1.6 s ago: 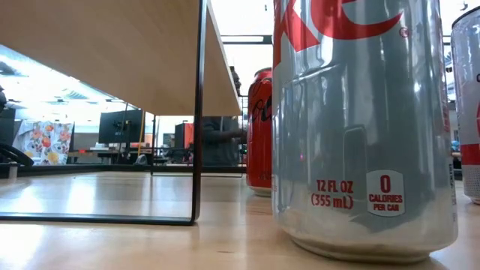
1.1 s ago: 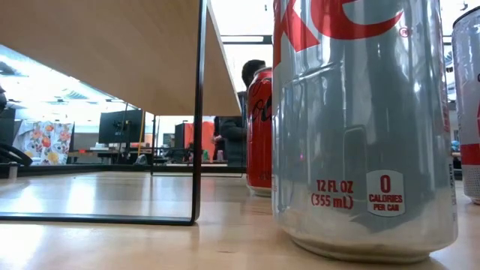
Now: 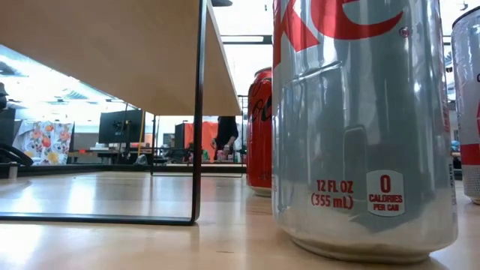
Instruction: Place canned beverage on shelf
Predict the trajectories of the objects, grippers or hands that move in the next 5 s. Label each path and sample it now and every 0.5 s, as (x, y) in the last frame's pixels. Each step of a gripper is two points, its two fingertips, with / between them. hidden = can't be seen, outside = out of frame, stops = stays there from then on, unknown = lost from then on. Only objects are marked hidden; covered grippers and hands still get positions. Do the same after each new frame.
left gripper: (233, 4)/(230, 0) (227, 13)/(225, 0) (223, 11)/(221, 0) (220, 0)/(218, 0) outside outside outside outside (256, 4)/(253, 0) (281, 28)/(280, 2) (298, 41)/(299, 14)

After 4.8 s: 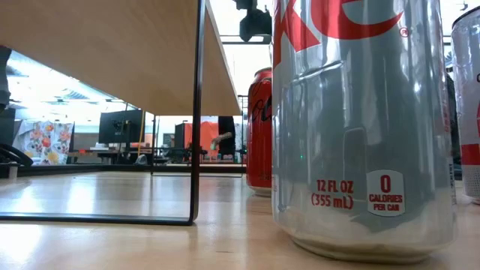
red soda can: hidden (296, 49) (293, 45) (288, 47) (280, 45) (268, 22) (250, 9) (229, 12) (217, 13) (214, 11) (213, 13)
silver Diet Coke can: (361, 120) (361, 120) (361, 120) (361, 120) (361, 120) (361, 120) (359, 120) (352, 120) (344, 120) stops
left gripper: (294, 36)/(294, 6) (304, 49)/(306, 26) (299, 52)/(301, 32) (293, 54)/(295, 33) (284, 51)/(285, 32) (268, 26)/(268, 13) outside outside outside outside outside
right gripper: outside outside outside outside outside outside outside (241, 29)/(239, 7) (234, 26)/(231, 6) (233, 20)/(230, 3) (232, 17)/(231, 0)

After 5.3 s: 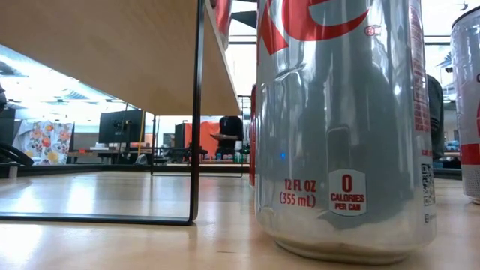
red soda can: (213, 15) (205, 9) hidden hidden hidden hidden hidden hidden hidden hidden hidden
right gripper: (231, 16)/(230, 0) (234, 25)/(233, 7) (235, 32)/(234, 15) (235, 36)/(234, 20) (235, 36)/(234, 20) (235, 36)/(233, 19) (235, 36)/(233, 18) (237, 35)/(236, 18) (241, 34)/(241, 17) outside outside

